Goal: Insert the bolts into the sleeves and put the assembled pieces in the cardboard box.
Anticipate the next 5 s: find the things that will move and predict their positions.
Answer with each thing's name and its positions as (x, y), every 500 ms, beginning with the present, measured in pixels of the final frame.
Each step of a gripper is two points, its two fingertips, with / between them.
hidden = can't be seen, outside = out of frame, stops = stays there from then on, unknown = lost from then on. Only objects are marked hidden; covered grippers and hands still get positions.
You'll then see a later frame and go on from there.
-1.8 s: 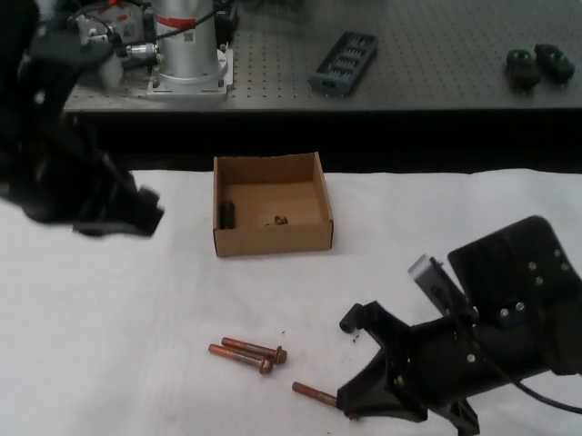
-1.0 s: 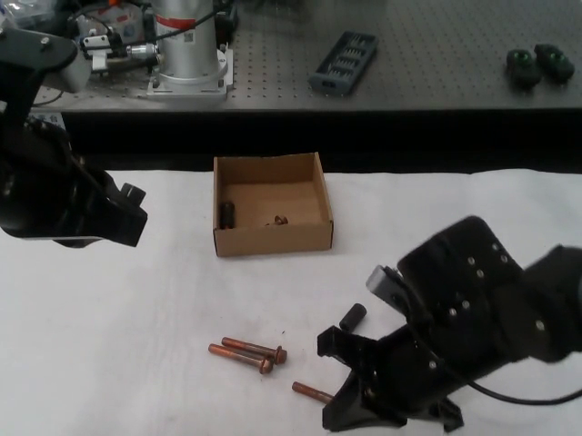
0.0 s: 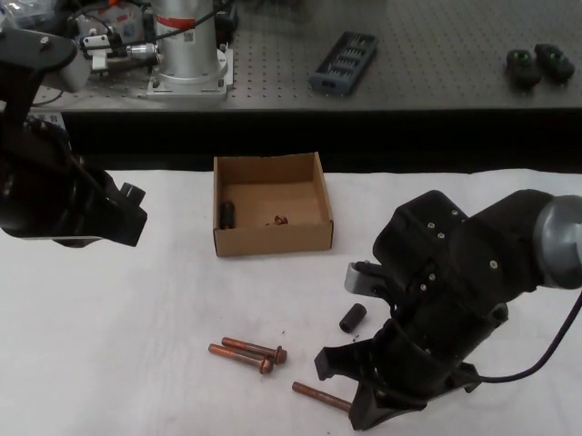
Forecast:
copper flange bolt: (326, 400) (326, 400) (327, 398) (330, 387) (332, 381) (332, 381) (328, 362) (345, 367) (362, 372) (359, 391) (359, 391)
black cylindrical sleeve: (126, 202) (126, 202) (126, 202) (125, 202) (121, 196) (121, 196) (121, 196) (117, 190) (113, 184) stops
robot's left gripper: (117, 207)/(133, 213) (117, 207)/(133, 213) (117, 207)/(133, 213) (116, 209)/(132, 215) (111, 202)/(128, 208) (111, 201)/(127, 207) (111, 200)/(127, 207) (101, 188)/(118, 194) (101, 188)/(118, 194) (101, 188)/(118, 194) (91, 186)/(108, 193)
robot's right gripper: (360, 420)/(361, 420) (340, 415)/(342, 416) (348, 420)/(350, 421) (370, 384)/(372, 384) (370, 391)/(372, 392) (370, 410)/(372, 411) (345, 359)/(346, 360) (339, 367)/(340, 367) (380, 386)/(382, 386) (396, 374)/(398, 374) (370, 356)/(391, 360)

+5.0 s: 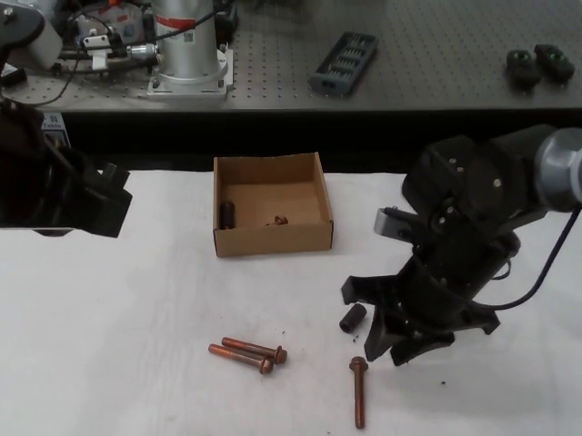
copper flange bolt: (359, 391) (359, 391) (359, 391) (359, 391) (359, 391) (359, 391) (367, 394) (376, 287) (400, 263) (411, 284) (407, 289)
black cylindrical sleeve: (110, 183) (93, 180) (93, 180) (89, 176) (85, 172) (85, 172) (85, 172) (156, 200) (282, 300) (340, 345) (371, 359)
robot's left gripper: (91, 186)/(108, 193) (80, 184)/(98, 191) (80, 184)/(98, 191) (80, 184)/(98, 191) (73, 176)/(92, 183) (73, 176)/(92, 183) (81, 177)/(99, 184) (163, 221)/(178, 225) (308, 317)/(321, 324) (351, 353)/(363, 362) (373, 381)/(384, 390)
robot's right gripper: (370, 356)/(391, 360) (339, 369)/(361, 372) (353, 363)/(375, 366) (341, 371)/(363, 374) (352, 377)/(374, 379) (354, 387)/(376, 389) (362, 390)/(369, 390) (378, 262)/(384, 262) (401, 240)/(406, 240) (404, 279)/(407, 279) (403, 277)/(406, 276)

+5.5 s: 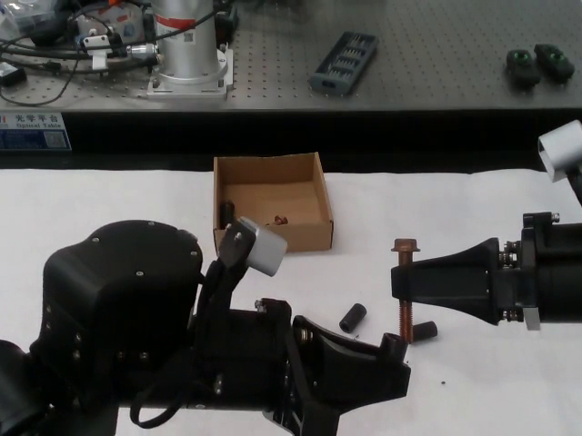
copper flange bolt: (406, 291) (405, 293) (404, 293) (404, 295) (405, 301) (404, 311) (386, 311) (318, 242) (299, 220) (280, 198) (254, 187)
black cylindrical sleeve: (390, 353) (393, 376) (397, 362) (397, 344) (400, 338) (403, 322) (388, 290) (319, 223) (301, 206) (284, 188) (257, 178)
robot's left gripper: (387, 359)/(398, 369) (391, 383)/(401, 392) (395, 366)/(405, 373) (392, 333)/(403, 337) (394, 336)/(406, 339) (404, 325)/(416, 328) (395, 300)/(408, 303) (316, 230)/(328, 232) (269, 189)/(280, 190) (278, 189)/(289, 190) (257, 179)/(268, 180)
robot's right gripper: (402, 280)/(404, 279) (401, 282)/(403, 282) (401, 282)/(403, 282) (401, 283)/(404, 283) (406, 296)/(408, 296) (402, 303)/(411, 302) (447, 274)/(454, 279) (491, 344)/(503, 349) (504, 370)/(506, 370) (470, 406)/(472, 406) (437, 434)/(439, 434)

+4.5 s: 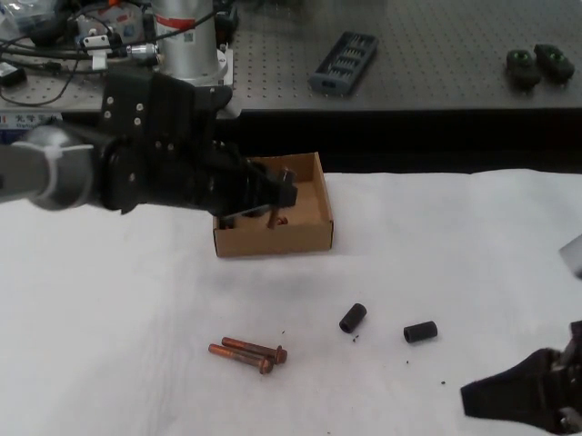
copper flange bolt: (280, 198) (254, 187) (258, 188) (257, 199) (256, 210) (256, 213) (256, 213) hidden hidden hidden (256, 213)
black cylindrical sleeve: (284, 188) (257, 178) (262, 180) hidden hidden (256, 213) (256, 213) hidden hidden hidden (256, 213)
robot's left gripper: (278, 189)/(289, 190) (257, 179)/(268, 180) (258, 184)/(268, 185) (258, 168)/(283, 169) (307, 226)/(328, 228) (332, 269)/(355, 281) (350, 307)/(372, 325) (345, 304)/(366, 322) (346, 308)/(365, 324) (349, 296)/(361, 303) (249, 15)/(267, 15)
robot's right gripper: (470, 406)/(472, 406) (437, 434)/(439, 434) (436, 432)/(439, 432) (436, 432)/(439, 432) (446, 358)/(449, 358) outside outside outside outside outside (471, 276)/(474, 277)

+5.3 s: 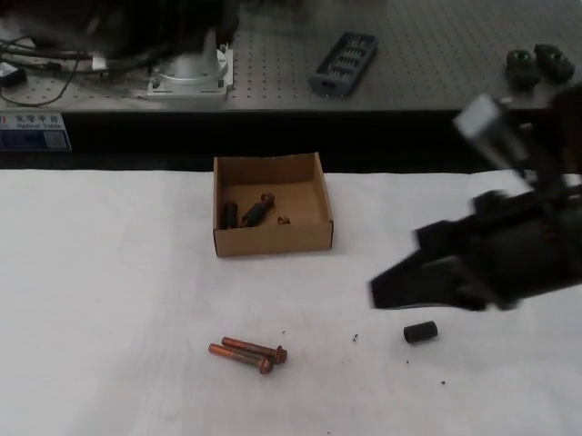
black cylindrical sleeve: hidden (135, 190) (75, 181) (27, 174) stops
copper flange bolt: (255, 350) (255, 350) (255, 350) (255, 350) (255, 350) (255, 350) (255, 350) (255, 350) (255, 343) (256, 327) (257, 312)
copper flange bolt: (241, 358) (241, 358) (241, 358) (241, 358) (241, 358) (241, 358) (241, 358) (241, 358) (241, 353) (240, 339) (239, 329)
robot's left gripper: (152, 83)/(170, 83) (126, 221)/(142, 221) (91, 211)/(109, 211) (8, 179)/(28, 177) stops
robot's right gripper: (364, 292)/(366, 293) (291, 262)/(300, 269) (280, 323)/(284, 326) (261, 345)/(265, 348) (262, 378)/(267, 380) (265, 383)/(268, 384) (234, 376)/(237, 377) (251, 386)/(254, 386) (261, 385)/(264, 385) (268, 368)/(271, 368) (280, 319)/(283, 319)

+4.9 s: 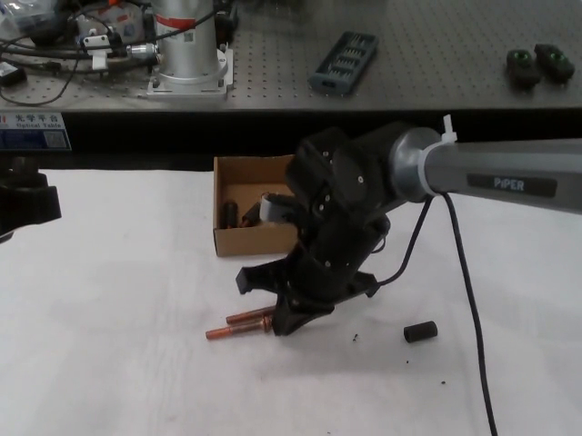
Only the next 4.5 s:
black cylindrical sleeve: (25, 175) (25, 175) (25, 175) (25, 175) (13, 168) (2, 162) (1, 161) hidden hidden hidden
robot's left gripper: (8, 180)/(28, 179) (8, 180)/(28, 179) (8, 180)/(28, 179) (8, 180)/(28, 179) outside/(20, 171) outside outside outside outside outside
robot's right gripper: (281, 324)/(284, 324) (275, 310)/(278, 310) (281, 312)/(284, 312) (275, 276)/(277, 277) (272, 265)/(289, 275) (245, 276)/(262, 287) (246, 272)/(262, 285) (232, 280)/(247, 294) (231, 280)/(245, 295) (226, 283)/(239, 299)

